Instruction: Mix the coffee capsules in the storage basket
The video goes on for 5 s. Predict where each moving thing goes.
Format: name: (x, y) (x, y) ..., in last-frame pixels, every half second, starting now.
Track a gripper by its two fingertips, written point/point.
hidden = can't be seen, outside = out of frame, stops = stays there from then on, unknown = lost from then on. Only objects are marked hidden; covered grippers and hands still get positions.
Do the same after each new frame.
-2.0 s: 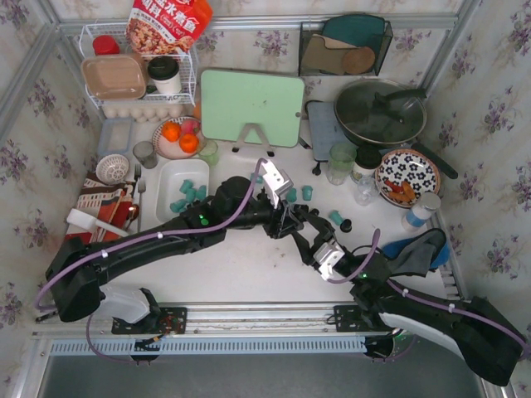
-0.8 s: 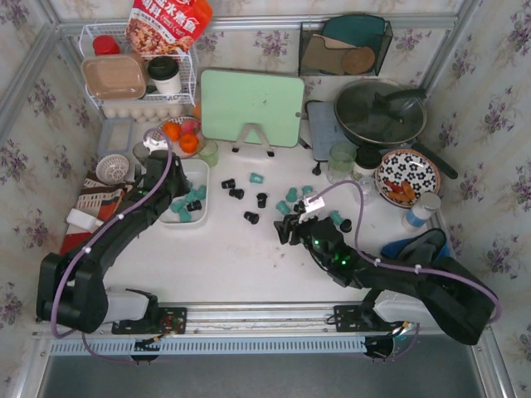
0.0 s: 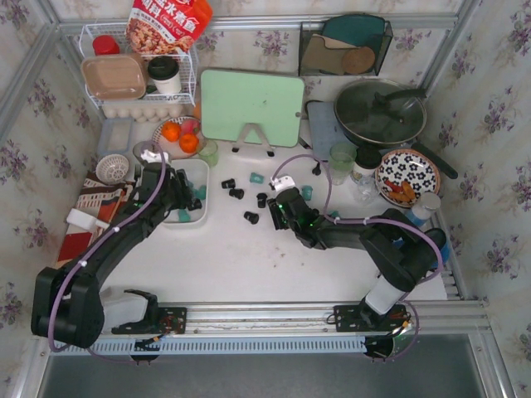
teal coffee capsule: hidden hidden hidden hidden hidden (280, 212) (280, 215) (280, 215) (230, 185) hidden hidden
robot's left gripper: (176, 197)/(193, 194) (182, 196)/(198, 193) (184, 196)/(200, 194) (188, 197)/(203, 195) (239, 206)/(252, 219) (272, 206)/(278, 231) (284, 211)/(288, 233) (283, 213)/(286, 225) (243, 185)/(252, 195) (183, 182)/(195, 184) (169, 188)/(181, 186)
robot's right gripper: (274, 215)/(285, 210) (274, 211)/(286, 205) (270, 206)/(281, 198) (273, 207)/(280, 202) (273, 204)/(282, 200) (274, 215)/(281, 211) (274, 219)/(280, 216) (274, 220)/(285, 215) (288, 212)/(302, 207) (267, 218)/(281, 210) (244, 211)/(254, 201)

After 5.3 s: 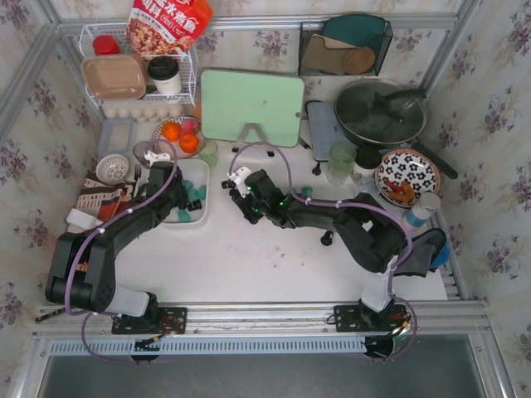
black coffee capsule: (251, 217) (251, 217) (251, 217) (277, 208) (281, 210) (284, 212) (283, 213) (282, 213) hidden hidden (197, 183)
robot's left gripper: (171, 197)/(184, 194) (166, 193)/(184, 188) (185, 186)/(204, 186) (251, 201)/(262, 221) (280, 207)/(288, 232) (283, 203)/(291, 225) (284, 204)/(292, 225) (284, 208)/(289, 222) (240, 174)/(251, 183) (179, 172)/(191, 173) (181, 178)/(199, 176)
robot's right gripper: (243, 211)/(252, 202) (245, 218)/(252, 210) (250, 212)/(256, 207) (268, 202)/(275, 198) (278, 206)/(284, 204) (282, 207)/(288, 206) (277, 209)/(282, 208) (277, 211)/(286, 208) (287, 203)/(302, 198) (298, 210)/(312, 207) (296, 205)/(317, 199)

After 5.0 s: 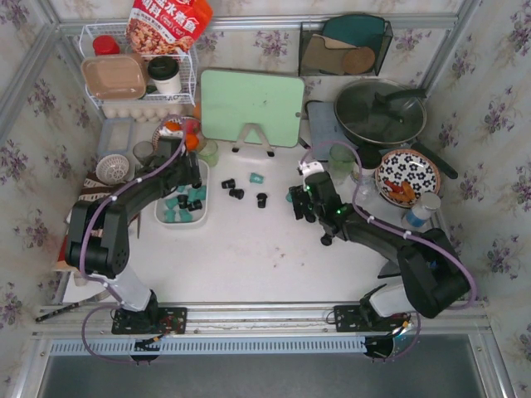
black coffee capsule: (310, 216) hidden hidden (315, 217) (317, 218) hidden (290, 218) (276, 230) (271, 222) (269, 211) hidden
robot's left gripper: (181, 178)/(199, 176) (193, 186)/(217, 188) (193, 180)/(218, 183) (197, 183)/(221, 187) (199, 184)/(223, 188) (219, 187)/(241, 197) (270, 217)/(275, 245) (277, 215)/(281, 243) (278, 218)/(281, 234) (255, 191)/(263, 204) (181, 185)/(195, 186)
robot's right gripper: (297, 206)/(317, 199) (306, 213)/(323, 201) (305, 218)/(320, 208) (308, 209)/(322, 207) (312, 212)/(321, 211) (312, 205)/(319, 205) (283, 211)/(289, 208) (272, 223)/(276, 219) (268, 221)/(273, 217) (289, 196)/(316, 191) (319, 211)/(342, 215)

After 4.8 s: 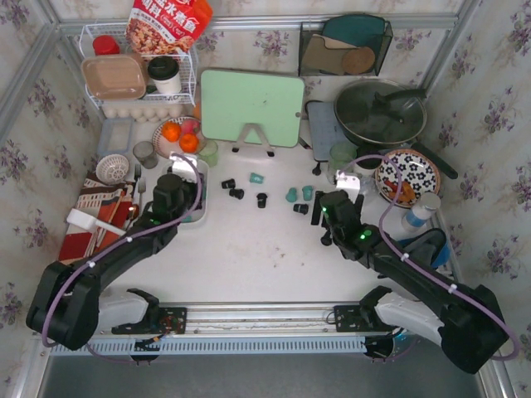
black coffee capsule: (327, 238) (327, 238) (327, 238) (325, 239) hidden hidden (290, 220) (282, 229) (278, 227) (278, 221) hidden
robot's left gripper: (188, 180)/(202, 183) (179, 194)/(191, 193) (175, 198)/(195, 194) (175, 190)/(195, 186) (188, 188)/(209, 188) (254, 202)/(266, 223) (276, 215)/(280, 246) (277, 211)/(283, 242) (282, 215)/(286, 242) (283, 217)/(286, 231) (268, 200)/(274, 213)
robot's right gripper: (318, 209)/(343, 210) (315, 219)/(335, 227) (327, 229)/(337, 233) (323, 232)/(335, 236) (320, 229)/(327, 232) (309, 201)/(316, 203) (288, 210)/(293, 208) (276, 222)/(281, 220) (274, 224)/(278, 221) (273, 221)/(281, 217) (284, 204)/(297, 201)

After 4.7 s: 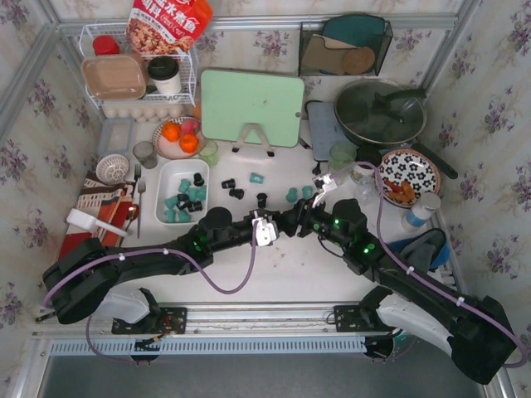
black coffee capsule: (278, 218) hidden hidden hidden hidden hidden (178, 188) (178, 188) (178, 188) (178, 188) hidden
black coffee capsule: hidden hidden hidden hidden hidden hidden (295, 223) (293, 223) (294, 224) (276, 207) (241, 177)
robot's left gripper: (281, 214)/(284, 228) (223, 174)/(234, 182) (184, 181)/(196, 183) (172, 189)/(194, 190) (188, 183)/(210, 187) (246, 189)/(259, 204) (273, 202)/(281, 218) (282, 205)/(290, 222) (291, 218)/(297, 231) (292, 216)/(296, 222) (207, 175)/(214, 176)
robot's right gripper: (273, 217)/(283, 212) (294, 203)/(315, 202) (291, 212)/(313, 211) (293, 207)/(312, 207) (295, 205)/(309, 205) (291, 214)/(304, 204) (287, 224)/(297, 210) (283, 231)/(291, 216) (284, 229)/(293, 215) (282, 233)/(301, 207) (303, 193)/(334, 187)

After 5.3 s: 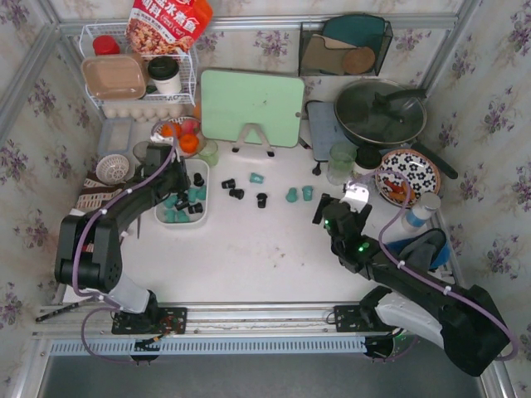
black coffee capsule: hidden hidden hidden hidden (327, 203) (300, 212) (293, 214) (287, 209) (282, 206) hidden hidden
robot's left gripper: (182, 183)/(190, 182) (179, 189)/(198, 187) (194, 181)/(213, 183) (213, 180)/(231, 187) (274, 205)/(282, 231) (289, 206)/(294, 236) (289, 205)/(293, 228) (287, 209)/(290, 220) (262, 193)/(267, 203) (183, 177)/(192, 177) (175, 187)/(198, 185)
robot's right gripper: (323, 206)/(350, 212) (344, 216)/(361, 225) (341, 217)/(354, 224) (347, 213)/(350, 214) (326, 196)/(332, 197) (290, 209)/(295, 208) (287, 210)/(292, 209) (285, 207)/(290, 206) (294, 195)/(313, 193) (307, 207)/(334, 208) (324, 206)/(350, 215)

